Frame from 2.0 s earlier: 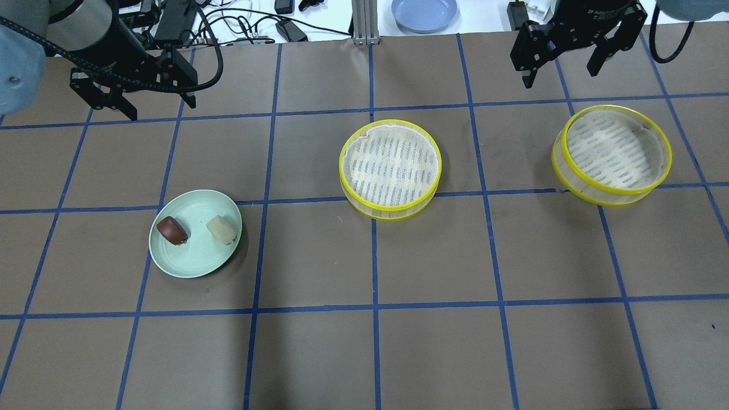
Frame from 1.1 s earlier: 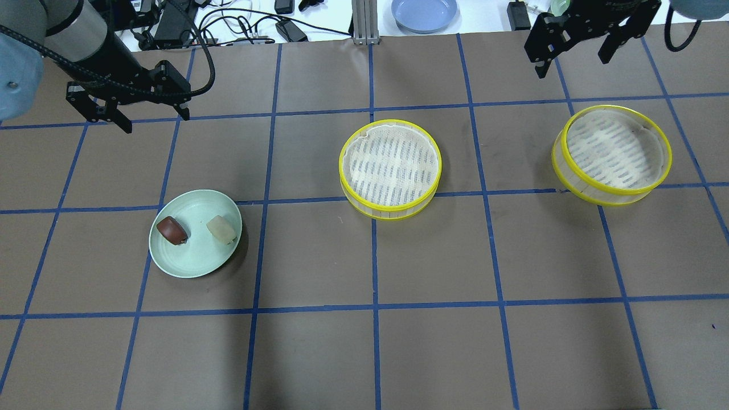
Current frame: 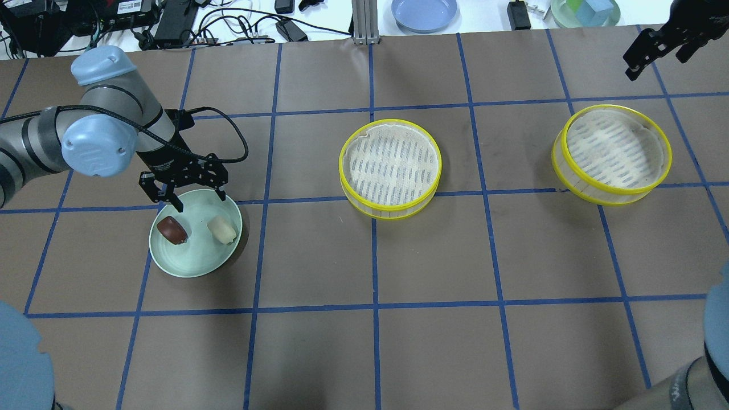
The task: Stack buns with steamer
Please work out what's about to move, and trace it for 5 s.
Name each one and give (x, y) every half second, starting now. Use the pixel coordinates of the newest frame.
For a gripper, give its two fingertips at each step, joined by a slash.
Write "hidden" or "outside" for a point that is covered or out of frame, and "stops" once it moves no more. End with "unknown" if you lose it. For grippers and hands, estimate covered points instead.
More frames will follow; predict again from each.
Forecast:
white bun: (221, 230) (221, 230) (219, 230) (245, 189) (280, 134) (340, 121) (364, 143) (366, 156) (364, 165) hidden hidden
yellow-rimmed steamer basket: (612, 155) (612, 155) (612, 155) (612, 155) (612, 155) (612, 155) (612, 155) (605, 148) (597, 140) (544, 136) (450, 136)
robot's left gripper: (184, 210)/(223, 199) (198, 225)/(228, 216) (212, 225)/(217, 224) (204, 181)/(207, 180) (257, 124)/(258, 123) (328, 113)/(329, 112) (358, 135)/(360, 134) (356, 160)/(359, 157) (328, 152)/(356, 130) (231, 139)/(272, 122) (150, 172)/(196, 166)
robot's right gripper: (631, 76)/(678, 60) (631, 78)/(677, 62) (626, 88)/(669, 73) (622, 95)/(663, 83) (615, 106)/(655, 94) (628, 116)/(666, 103) (634, 138)/(669, 127) (647, 147)/(663, 143) (656, 136)/(659, 135) (603, 111)/(606, 110) (494, 114)/(498, 114)

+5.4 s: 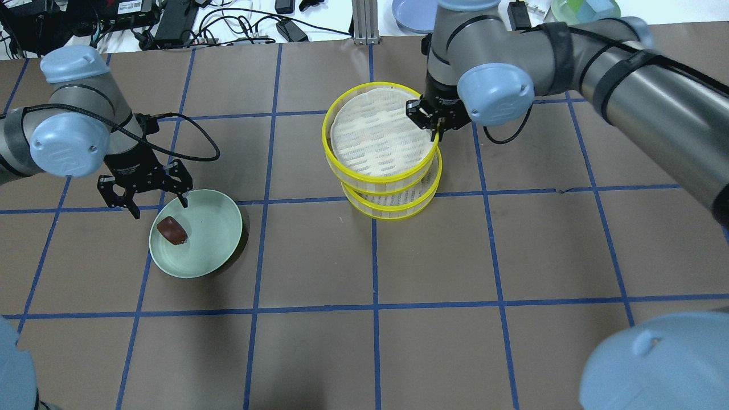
brown bun: (172, 230) (173, 230) (175, 229) (173, 222) (176, 190) (186, 158) (229, 138) (271, 119) (313, 103) (355, 116) (396, 130)
yellow-rimmed steamer basket: (380, 137) (388, 141) (396, 145) (395, 148) (394, 152) (394, 155) stops
robot's left gripper: (141, 216)/(186, 205) (153, 238)/(192, 225) (160, 239)/(192, 229) (171, 230)/(178, 227) (167, 189)/(173, 187) (178, 158)/(182, 156) (196, 138)/(199, 136) (249, 116)/(252, 113) (316, 105)/(318, 102) (362, 124)/(366, 118) (361, 137)/(383, 100)
robot's right gripper: (436, 137)/(439, 138) (431, 148)/(435, 148) (449, 146)/(452, 146) (446, 150)/(450, 150) (446, 158)/(450, 158) (444, 160)/(448, 160) (441, 160)/(445, 160) (435, 155)/(450, 155) (440, 117)/(489, 111) (458, 112)/(513, 94) (467, 115)/(522, 96)

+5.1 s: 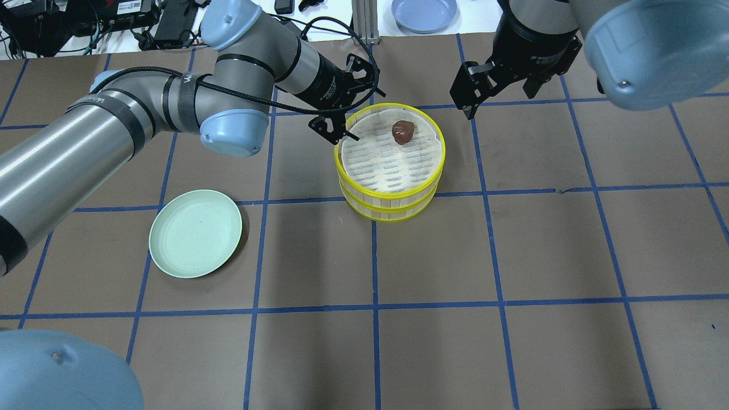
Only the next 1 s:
robot's left gripper: (357, 135)/(381, 95) (290, 115)/(324, 83) (175, 117)/(225, 106)
robot's right gripper: (470, 113)/(525, 94) (489, 110)/(546, 94) (489, 108)/(546, 93)

